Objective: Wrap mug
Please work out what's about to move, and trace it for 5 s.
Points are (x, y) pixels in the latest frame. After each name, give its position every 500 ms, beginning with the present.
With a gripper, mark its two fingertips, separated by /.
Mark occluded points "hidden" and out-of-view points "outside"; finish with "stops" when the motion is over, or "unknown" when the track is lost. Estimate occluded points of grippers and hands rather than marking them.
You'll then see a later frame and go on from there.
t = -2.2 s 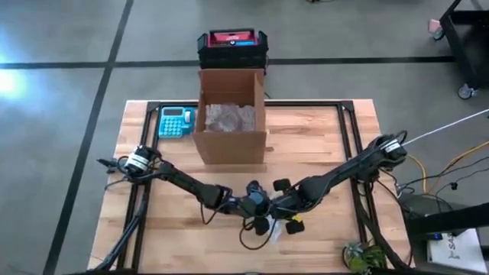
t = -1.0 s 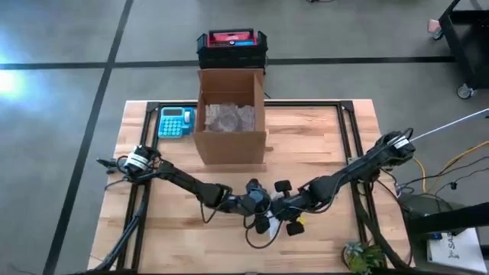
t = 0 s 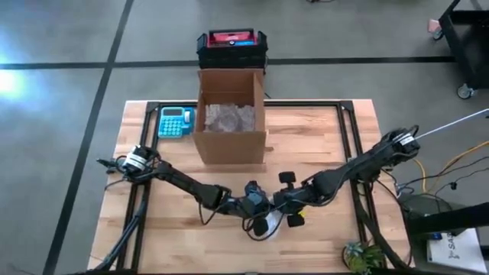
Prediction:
bubble-wrapped mug: (271, 218) (272, 217) (273, 217) (274, 217) (276, 210) (264, 184) (244, 145) (226, 97) (232, 107) (234, 112) (235, 114)
open cardboard box: (231, 118) (231, 118) (231, 118) (231, 118) (231, 118) (231, 118) (231, 118) (231, 118) (244, 118) stops
left gripper: (274, 208)/(274, 212) (274, 207)/(274, 211) (275, 207)/(275, 210) (276, 206)/(275, 209) (264, 216)/(263, 219) (254, 223)/(253, 225) (245, 227)/(245, 229) (246, 223)/(245, 225) stops
right gripper: (270, 206)/(272, 212) (272, 207)/(275, 215) (274, 208)/(278, 218) (275, 209)/(281, 221) (274, 207)/(281, 217) (266, 183)/(271, 194) (254, 144)/(256, 156) (232, 97)/(233, 109) (226, 101)/(229, 111) (230, 103)/(233, 116) (234, 100)/(238, 119)

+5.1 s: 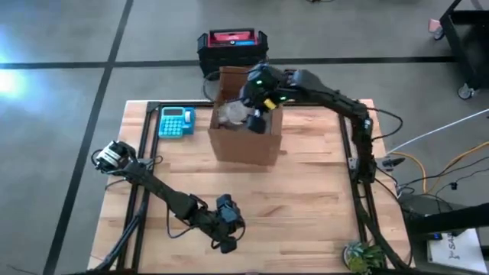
left gripper: (244, 223)/(244, 225) (236, 201)/(235, 203) (218, 171)/(218, 174) (209, 164)/(209, 166) (206, 164)/(205, 166) (203, 163)/(202, 165) (199, 162)/(199, 164) (195, 159)/(194, 161) (193, 165)/(193, 167) (194, 157)/(194, 159) (197, 158)/(196, 161)
right gripper: (235, 99)/(239, 119) (271, 120)/(275, 136) (286, 142)/(286, 152) (287, 155)/(288, 159) (289, 160)/(289, 162) (294, 159)/(294, 161) (300, 158)/(300, 160) (306, 154)/(306, 156) stops

